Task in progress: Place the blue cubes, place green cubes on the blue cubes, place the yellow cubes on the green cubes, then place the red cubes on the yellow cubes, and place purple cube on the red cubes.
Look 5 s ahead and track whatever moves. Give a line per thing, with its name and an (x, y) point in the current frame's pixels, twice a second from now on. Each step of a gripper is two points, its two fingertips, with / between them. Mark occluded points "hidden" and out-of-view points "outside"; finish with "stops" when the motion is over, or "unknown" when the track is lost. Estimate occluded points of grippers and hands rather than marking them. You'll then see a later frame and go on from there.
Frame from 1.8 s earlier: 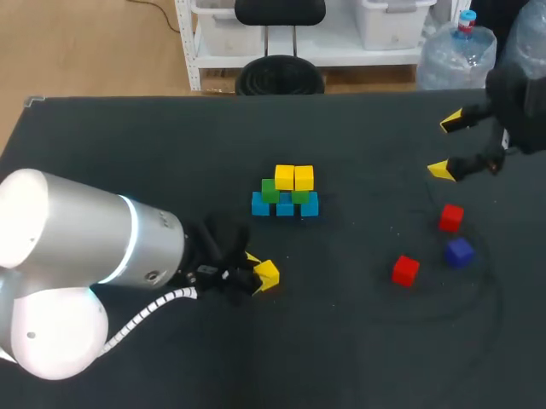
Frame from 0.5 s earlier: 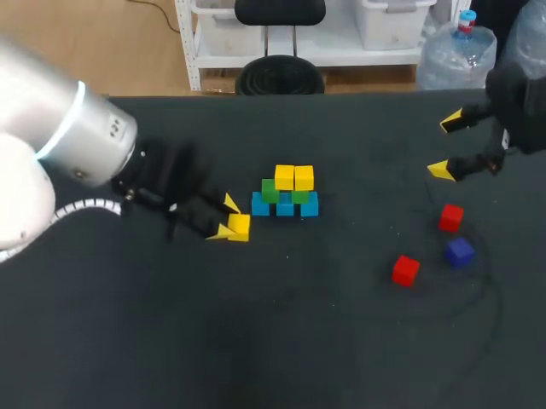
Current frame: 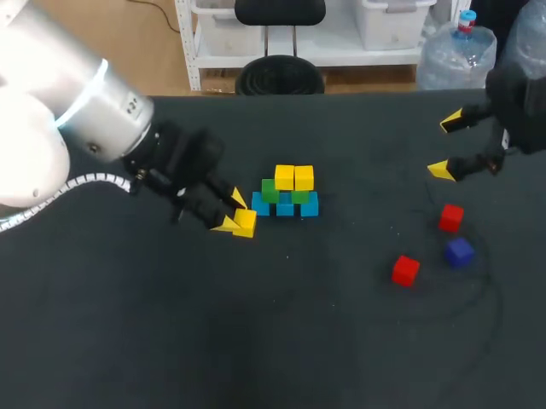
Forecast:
yellow cube: (245, 223) (247, 220) (249, 216) (252, 211) (256, 199) (260, 188) (263, 179) stops
robot's left gripper: (242, 210)/(237, 226) (243, 209)/(237, 224) (246, 211)/(240, 226) (252, 196)/(245, 210) (252, 180)/(245, 193) (258, 172)/(251, 184) (264, 167)/(257, 179) (259, 168)/(253, 181) stops

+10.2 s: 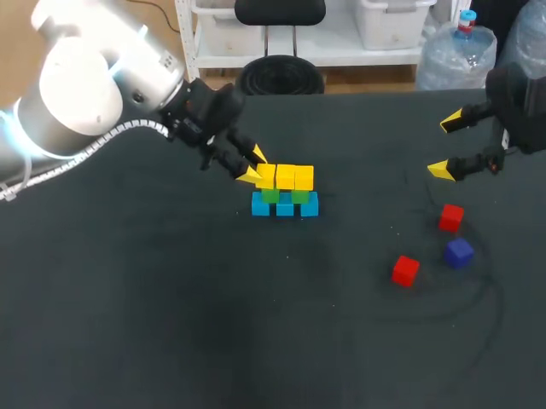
robot's left gripper: (263, 166)/(259, 178) (266, 157)/(256, 186) (264, 145)/(250, 183) (234, 155)/(221, 193) (208, 182)/(195, 225) (209, 186)/(195, 231) stops
robot's right gripper: (433, 169)/(445, 129) (433, 170)/(445, 129) (433, 169)/(445, 129) (433, 169)/(445, 129) (433, 169)/(445, 129) (433, 169)/(445, 129) (433, 171)/(444, 131) (444, 187)/(461, 149) (454, 202)/(475, 167) (464, 217)/(486, 185) (463, 224)/(485, 191)

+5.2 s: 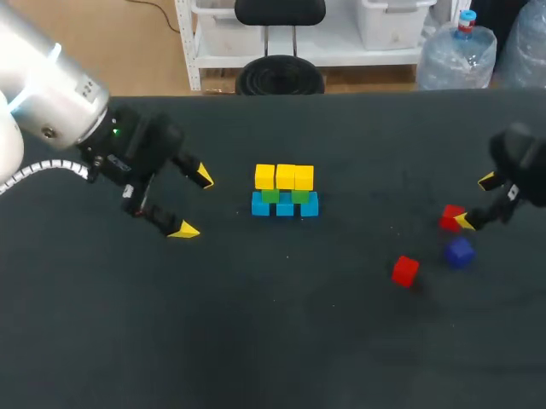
red cube: (405, 271) (405, 271) (405, 271) (405, 271) (405, 271) (405, 271) (405, 271) (405, 271) (405, 271) (405, 264) (399, 239)
robot's right gripper: (462, 221)/(484, 188) (451, 232)/(469, 196) (439, 255)/(459, 219) (432, 281)/(451, 241) (413, 295)/(432, 255) (416, 286)/(424, 269) (421, 278)/(424, 273) (413, 293)/(428, 259) (402, 288)/(417, 254) (405, 278)/(410, 264) (408, 250)/(412, 235)

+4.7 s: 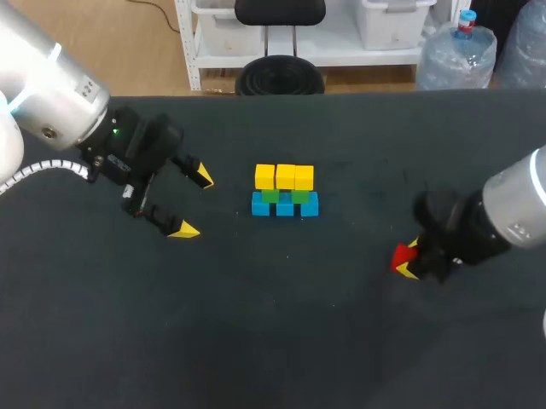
red cube: (404, 259) (396, 226) (388, 193) (373, 166) (337, 165) (314, 165) (291, 165) (278, 164) (276, 162) stops
robot's right gripper: (404, 270)/(409, 256) (414, 231)/(416, 214) (404, 190)/(406, 176) (376, 176)/(376, 162) (336, 176)/(335, 163) (301, 174)/(301, 162) (283, 175)/(284, 163) (280, 174)/(282, 161) stops

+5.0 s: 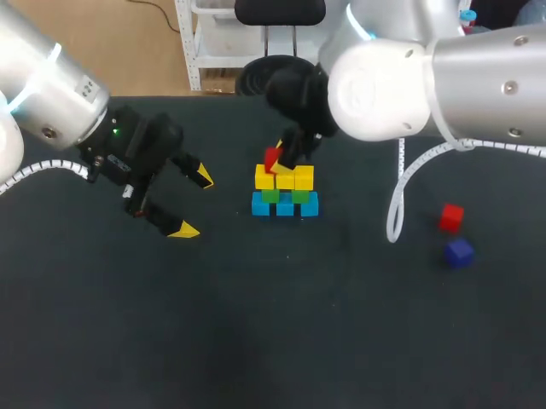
robot's right gripper: (277, 171)/(279, 159) (277, 173)/(278, 160) (277, 173)/(279, 161) (278, 174)/(280, 162) (278, 175)/(281, 160) (277, 178)/(283, 149) (299, 166)/(305, 132) (346, 164)/(361, 131) (376, 165)/(398, 133) (394, 175)/(421, 143) (406, 183)/(436, 153)

